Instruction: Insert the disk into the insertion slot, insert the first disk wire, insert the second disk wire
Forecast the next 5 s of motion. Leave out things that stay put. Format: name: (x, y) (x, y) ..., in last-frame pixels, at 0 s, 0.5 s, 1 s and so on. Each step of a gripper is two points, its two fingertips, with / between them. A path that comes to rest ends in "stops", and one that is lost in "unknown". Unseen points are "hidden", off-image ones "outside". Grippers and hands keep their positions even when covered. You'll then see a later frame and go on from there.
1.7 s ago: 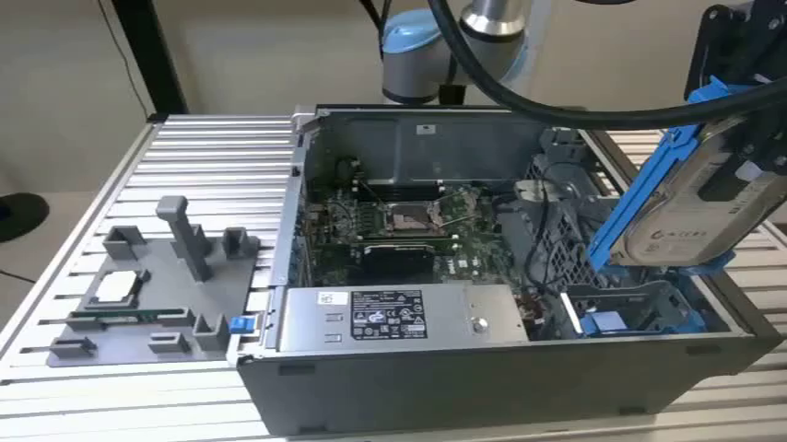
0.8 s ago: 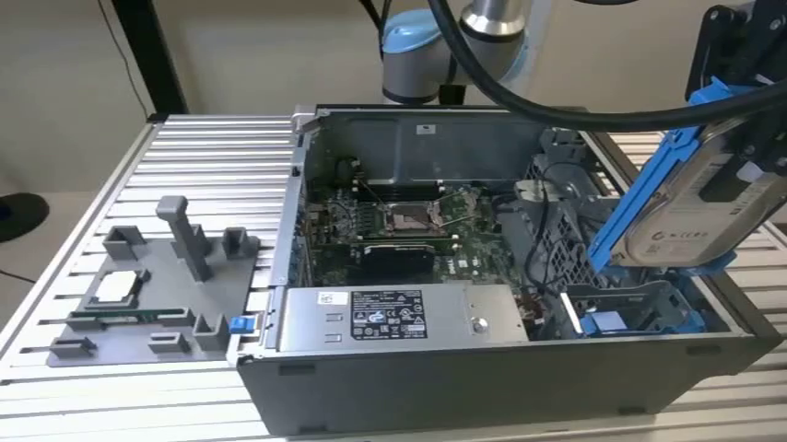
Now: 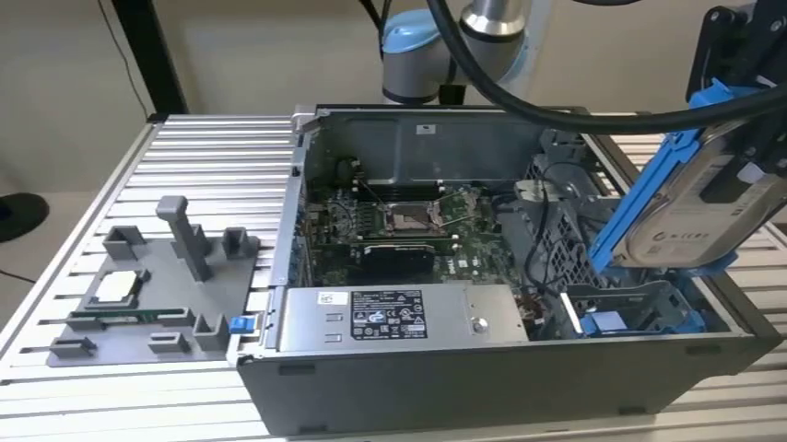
hard disk in blue caddy: (690, 189) (688, 197) (685, 205) (682, 212) (679, 218) (676, 224) (673, 230) (668, 236) (663, 243) (657, 249) (652, 256)
gripper: (701, 187)/(701, 187) (698, 194)/(698, 194) (694, 203)/(694, 203) (694, 206)/(694, 206) (691, 210)/(691, 210) (687, 218)/(687, 218) (680, 224)/(680, 224) (673, 226)/(673, 226) (668, 233)/(668, 233) (662, 241)/(662, 241) (657, 248)/(657, 248)

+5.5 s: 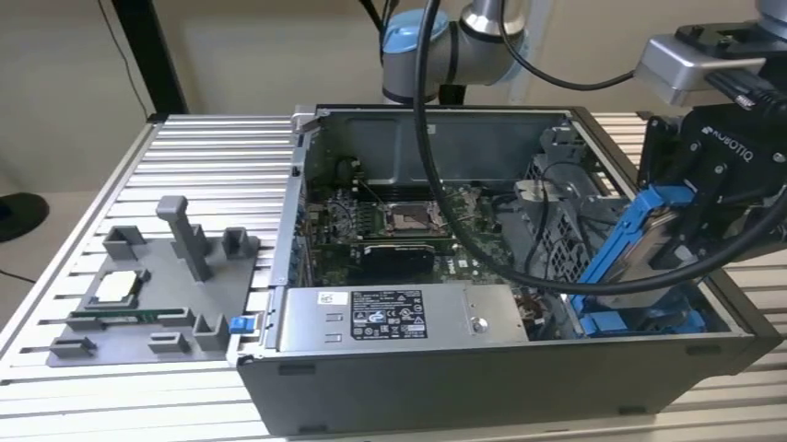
hard disk in blue caddy: (647, 263) (640, 275) (632, 287) (625, 300) (618, 312) stops
gripper: (651, 254)/(651, 254) (646, 261)/(646, 261) (641, 267)/(641, 267) (622, 224)/(678, 300) (624, 220)/(682, 296) (626, 214)/(685, 290) (625, 208)/(683, 282) (633, 194)/(694, 268) (623, 186)/(680, 254) (638, 227)/(638, 227) (640, 231)/(640, 231)

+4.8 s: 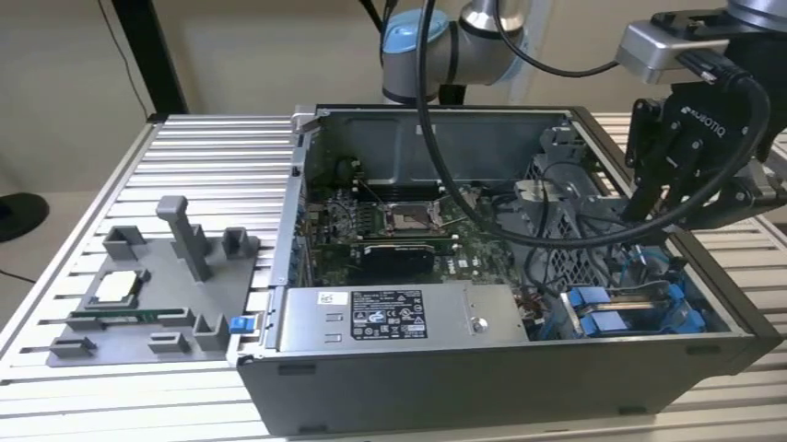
black disk power cable: (606, 233) (606, 233) (606, 233) (608, 234) (613, 235) (621, 237) (627, 243) stops
gripper: (639, 229)/(639, 229) (641, 234)/(641, 234) (641, 236)/(641, 236) (642, 237)/(642, 237) (643, 237)/(643, 237) (662, 241)/(662, 241) (673, 259)/(673, 259) (671, 267)/(671, 267) (667, 273)/(667, 273) (661, 273)/(661, 273) (657, 277)/(657, 277)

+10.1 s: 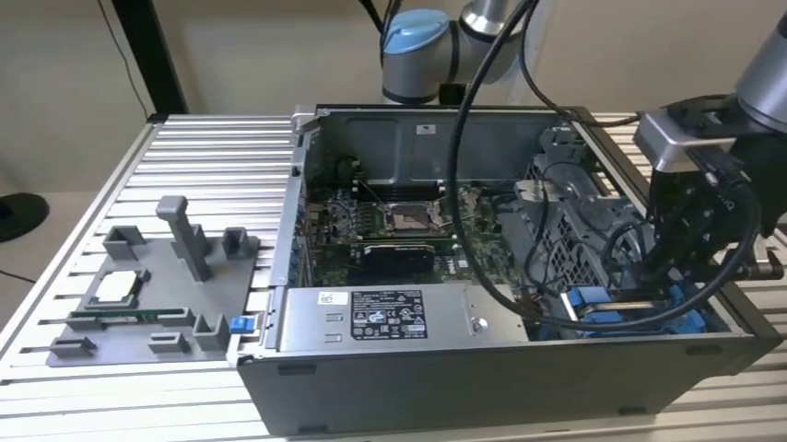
gripper: (654, 276)/(654, 276) (660, 267)/(660, 267) (669, 264)/(669, 264) (684, 261)/(684, 261) (674, 217)/(727, 288) (670, 217)/(723, 288) (671, 219)/(724, 290) (668, 222)/(720, 293) (668, 223)/(719, 293) (681, 263)/(681, 263) (684, 258)/(684, 258)

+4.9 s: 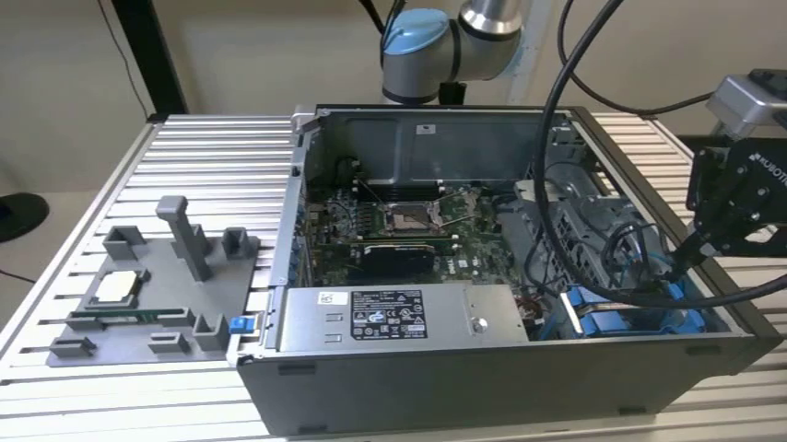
gripper: (683, 260)/(683, 260) (681, 256)/(681, 256) (684, 256)/(684, 256) (688, 260)/(688, 260) (686, 260)/(686, 260) (673, 219)/(723, 291) (672, 220)/(721, 293) (670, 222)/(720, 295) (682, 263)/(682, 263) stops

